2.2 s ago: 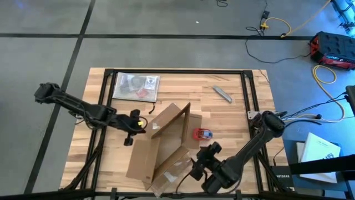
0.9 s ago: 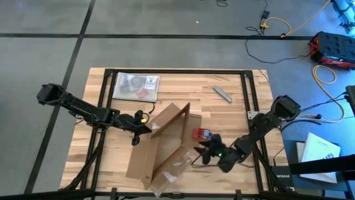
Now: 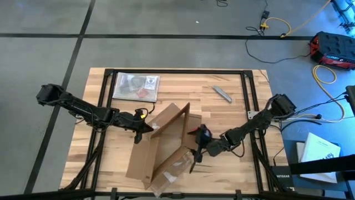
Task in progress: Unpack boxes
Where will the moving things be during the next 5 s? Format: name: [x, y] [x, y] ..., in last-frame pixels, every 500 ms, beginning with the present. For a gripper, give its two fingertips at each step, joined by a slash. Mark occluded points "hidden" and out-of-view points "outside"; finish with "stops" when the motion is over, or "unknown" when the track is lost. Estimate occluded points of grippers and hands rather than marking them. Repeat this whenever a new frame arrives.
brown cardboard box: [166, 148] [165, 148] [164, 148] [163, 148] [166, 141] [168, 138] [168, 138] [168, 138] [168, 135] [169, 131] [165, 141]
robot's left gripper: [154, 130]/[154, 130] [160, 136]/[160, 136] [167, 141]/[167, 141] [167, 140]/[167, 140] [167, 131]/[167, 131] [169, 126]/[169, 126] [169, 127]/[169, 127] [170, 126]/[170, 126] [170, 121]/[170, 121] [169, 113]/[169, 113] [169, 113]/[169, 113]
robot's right gripper: [184, 147]/[188, 134] [173, 146]/[177, 132] [166, 139]/[171, 126] [163, 140]/[168, 128] [161, 133]/[167, 119] [161, 130]/[167, 117] [162, 130]/[167, 118] [160, 129]/[165, 116] [161, 128]/[166, 115] [161, 129]/[166, 115] [163, 131]/[166, 117]

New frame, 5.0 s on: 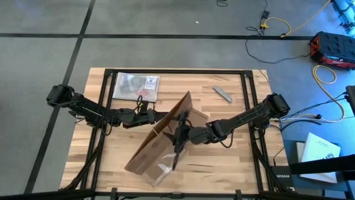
brown cardboard box: [165, 141] [165, 141] [164, 141] [161, 140] [161, 139] [161, 139] [161, 138] [167, 136] [168, 113] [176, 87] [177, 83]
robot's left gripper: [169, 113]/[169, 113] [169, 113]/[169, 113] [169, 117]/[169, 117] [169, 118]/[169, 118] [169, 118]/[169, 118] [168, 116]/[168, 116] [168, 115]/[168, 115] [155, 89]/[155, 89] [132, 101]/[132, 101] [134, 123]/[134, 123] [149, 122]/[149, 122]
robot's right gripper: [163, 131]/[166, 117] [165, 131]/[166, 118] [167, 126]/[167, 113] [168, 127]/[167, 115] [173, 130]/[170, 118] [171, 134]/[168, 125] [166, 126]/[166, 125] [174, 125]/[174, 124] [173, 102]/[173, 102] [182, 79]/[182, 79] [182, 78]/[182, 78]

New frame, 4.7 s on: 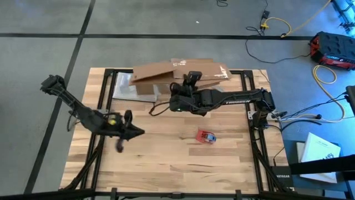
brown cardboard box: [179, 77] [175, 87] [172, 97] [165, 105] [165, 102] [161, 88] [149, 82] [145, 85] [146, 91] [149, 97] [151, 105]
robot's left gripper: [144, 131]/[144, 131] [152, 115]/[152, 115] [154, 109]/[154, 109] [152, 105]/[152, 105] [156, 107]/[156, 107] [157, 126]/[157, 126] [162, 119]/[162, 119] [165, 112]/[165, 112] [165, 113]/[165, 113] [163, 113]/[163, 113] [162, 113]/[162, 113]
robot's right gripper: [184, 76]/[184, 76] [180, 83]/[180, 83] [179, 96]/[179, 96] [177, 111]/[177, 111] [178, 105]/[178, 105] [181, 84]/[181, 84] [168, 81]/[168, 81] [163, 85]/[163, 85] [165, 87]/[165, 87] [165, 100]/[165, 100] [169, 111]/[169, 111]

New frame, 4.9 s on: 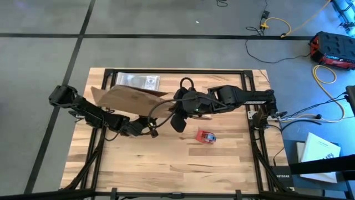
brown cardboard box: [150, 104] [152, 107] [154, 110] [155, 113] [158, 111] [160, 109] [169, 114] [175, 115] [175, 117] [178, 122] [179, 125]
robot's left gripper: [162, 113]/[162, 113] [162, 110]/[162, 110] [160, 112]/[160, 112] [148, 116]/[148, 116] [139, 130]/[139, 130] [128, 146]/[128, 146] [123, 164]/[123, 164] [127, 179]/[127, 179] [150, 156]/[150, 156] [161, 127]/[161, 127] [161, 135]/[161, 135]
robot's right gripper: [169, 111]/[169, 111] [164, 116]/[164, 116] [166, 116]/[166, 116] [175, 123]/[175, 123] [178, 125]/[178, 125] [185, 115]/[185, 115] [190, 119]/[190, 119] [189, 122]/[189, 116] [196, 125]/[195, 113] [196, 117]/[200, 106] [179, 120]/[185, 109]

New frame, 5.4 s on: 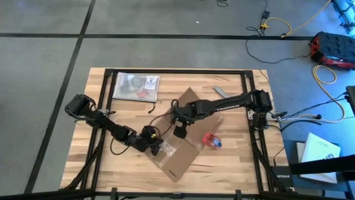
brown cardboard box: [183, 134] [185, 134] [184, 134] [181, 136] [179, 138] [178, 139] [178, 138] [179, 135] [180, 131] [181, 125] [182, 118]
robot's left gripper: [163, 143]/[163, 143] [168, 144]/[168, 144] [171, 144]/[171, 144] [161, 145]/[161, 145] [158, 148]/[158, 148] [157, 149]/[157, 149] [157, 148]/[157, 148] [157, 142]/[157, 142] [160, 138]/[160, 138] [163, 134]/[163, 134] [165, 137]/[165, 137]
robot's right gripper: [176, 129]/[181, 119] [184, 135]/[188, 122] [184, 135]/[187, 123] [174, 124]/[178, 110] [171, 118]/[176, 107] [170, 121]/[175, 110] [163, 112]/[168, 101] [174, 120]/[178, 107] [186, 137]/[189, 124] [191, 142]/[194, 130] [193, 135]/[196, 123]

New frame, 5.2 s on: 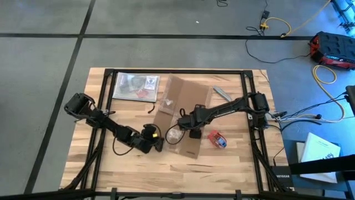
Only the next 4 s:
robot's left gripper: [165, 139]/[165, 139] [165, 140]/[165, 140] [171, 141]/[171, 141] [171, 121]/[171, 121] [160, 109]/[160, 109] [151, 106]/[151, 106] [145, 106]/[145, 106] [143, 115]/[143, 115] [144, 122]/[144, 122]
robot's right gripper: [196, 128]/[198, 115] [197, 118]/[198, 106] [189, 117]/[192, 105] [189, 117]/[193, 103] [193, 111]/[196, 102] [207, 101]/[208, 98] [220, 100]/[220, 100] [234, 105]/[234, 105] [228, 115]/[228, 115]

